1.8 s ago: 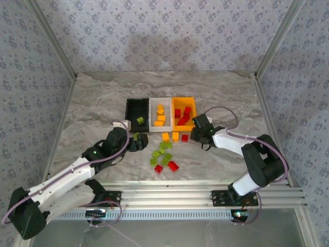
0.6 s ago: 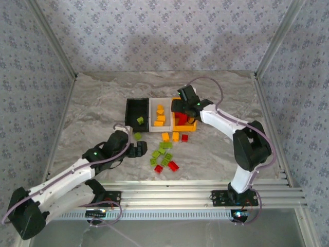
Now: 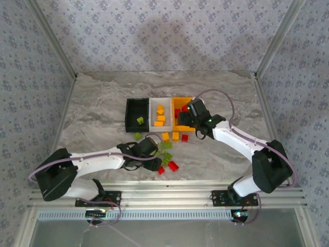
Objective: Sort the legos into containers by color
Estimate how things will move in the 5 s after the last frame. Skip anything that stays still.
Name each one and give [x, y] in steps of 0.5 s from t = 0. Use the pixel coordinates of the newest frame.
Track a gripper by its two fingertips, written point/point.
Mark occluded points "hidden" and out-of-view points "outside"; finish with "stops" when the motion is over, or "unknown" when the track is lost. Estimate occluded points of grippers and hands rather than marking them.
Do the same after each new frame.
small red brick: [160, 170] [169, 175] stops
robot's left gripper: [145, 158]/[158, 164] [136, 157]/[149, 160] [138, 158]/[146, 160] [139, 152]/[148, 155] [139, 153]/[147, 155] [139, 154]/[144, 155] [133, 111]/[139, 111] [134, 105]/[146, 104] [149, 140]/[162, 144] [154, 149]/[166, 154] [156, 147]/[165, 152]
robot's right gripper: [182, 117]/[196, 119] [182, 115]/[197, 117] [183, 115]/[197, 117] [183, 115]/[198, 117] [183, 116]/[198, 118] [185, 116]/[200, 118] [186, 117]/[201, 119] [188, 117]/[203, 120] [190, 119]/[205, 122] stops

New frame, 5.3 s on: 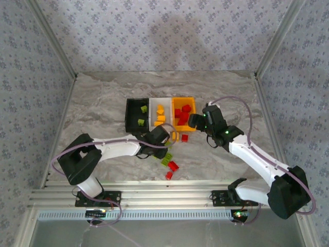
small green brick: [156, 154] [156, 154] [156, 154] hidden hidden hidden hidden hidden hidden [136, 116] [136, 116]
robot's left gripper: [158, 149]/[163, 152] [145, 129]/[150, 130] [131, 108]/[138, 107] [130, 103]/[147, 100] [116, 124]/[134, 121] [115, 127]/[133, 123] [112, 127]/[130, 123] [108, 133]/[126, 128] [113, 134]/[130, 129] [151, 148]/[166, 152] [161, 150]/[172, 156]
robot's right gripper: [192, 118]/[207, 122] [193, 118]/[208, 121] [192, 119]/[207, 122] [173, 136]/[187, 134] [151, 154]/[162, 147] [153, 157]/[160, 151] [152, 145]/[157, 142] [135, 112]/[140, 110] [133, 105]/[145, 103] [170, 118]/[185, 118] [185, 119]/[200, 120]

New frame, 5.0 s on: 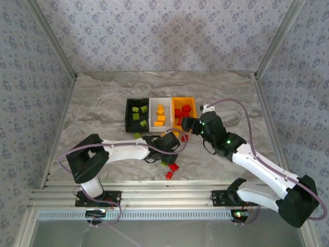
robot's left gripper: [161, 150]/[172, 156] [161, 153]/[167, 157] [152, 138]/[158, 140] [131, 112]/[136, 110] [133, 106]/[145, 101] [133, 122]/[149, 118] [128, 127]/[144, 124] [125, 128]/[142, 124] [125, 130]/[142, 126] [126, 136]/[142, 132] [132, 137]/[147, 134]
robot's right gripper: [185, 119]/[200, 120] [190, 117]/[205, 119] [190, 117]/[206, 119] [189, 121]/[204, 123] [178, 144]/[194, 142] [164, 173]/[179, 162] [166, 185]/[176, 175] [167, 180]/[174, 173] [169, 161]/[174, 158] [181, 112]/[187, 112] [178, 100]/[185, 101]

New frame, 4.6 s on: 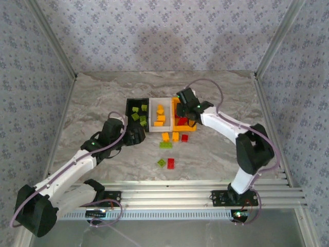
small green brick: [161, 163] [161, 163] [161, 163] [161, 163] hidden hidden [102, 132] [102, 132] [102, 132] hidden [102, 132]
long red brick: [171, 164] [171, 164] [171, 164] [171, 164] hidden hidden hidden hidden [180, 109] hidden [180, 109]
robot's left gripper: [126, 136]/[142, 133] [133, 138]/[148, 135] [135, 138]/[151, 137] [132, 138]/[148, 137] [132, 140]/[147, 139] [131, 140]/[147, 138] [129, 139]/[145, 137] [126, 138]/[143, 135] [123, 138]/[140, 135] [100, 140]/[116, 129] [98, 134]/[107, 124]
robot's right gripper: [180, 109]/[186, 110] [178, 100]/[186, 102] [172, 105]/[187, 106] [164, 157]/[179, 149] [169, 165]/[181, 158] [172, 159]/[181, 155] [174, 149]/[179, 147] [179, 108]/[185, 108] [174, 98]/[187, 99] [174, 112]/[189, 113] [179, 116]/[194, 117]

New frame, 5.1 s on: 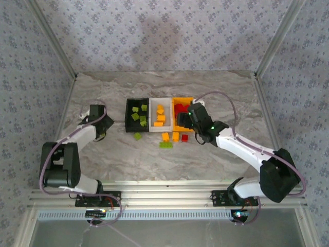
small green brick: [102, 132] [102, 132] [106, 133] [108, 135] hidden [140, 115] stops
robot's left gripper: [98, 131]/[107, 121] [97, 131]/[104, 124] [99, 133]/[104, 128] [109, 129]/[113, 126] [134, 108]/[138, 107] [131, 106]/[144, 103] [125, 123]/[141, 117] [115, 134]/[131, 127] [114, 137]/[130, 130] [114, 137]/[130, 130] [113, 140]/[129, 133]
robot's right gripper: [181, 116]/[195, 117] [184, 115]/[198, 117] [184, 115]/[199, 117] [186, 115]/[200, 118] [188, 119]/[202, 121] [179, 127]/[195, 128] [160, 143]/[177, 141] [159, 145]/[175, 144] [162, 145]/[175, 144] [162, 146]/[173, 144] [146, 132]/[157, 129]

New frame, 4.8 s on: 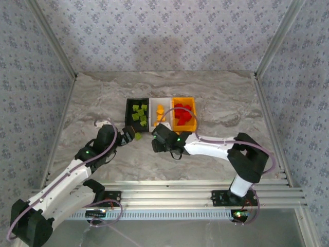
small green brick: [137, 136] [137, 136] [137, 136] hidden hidden hidden hidden hidden hidden [143, 114] [143, 113]
robot's left gripper: [114, 137]/[130, 130] [111, 142]/[127, 135] [109, 144]/[126, 137] [128, 142]/[141, 140] [132, 138]/[144, 137] [132, 135]/[142, 134] [135, 137]/[141, 136] [130, 117]/[137, 115] [134, 111]/[143, 108] [134, 107]/[151, 103] [119, 140]/[136, 135]
robot's right gripper: [157, 144]/[167, 142] [134, 112]/[145, 110] [127, 106]/[143, 103] [144, 106]/[160, 104] [158, 110]/[174, 109] [163, 108]/[179, 107] [166, 108]/[183, 108] [171, 114]/[187, 114] [176, 122]/[192, 123] [167, 138]/[180, 136] [159, 137]/[171, 134]

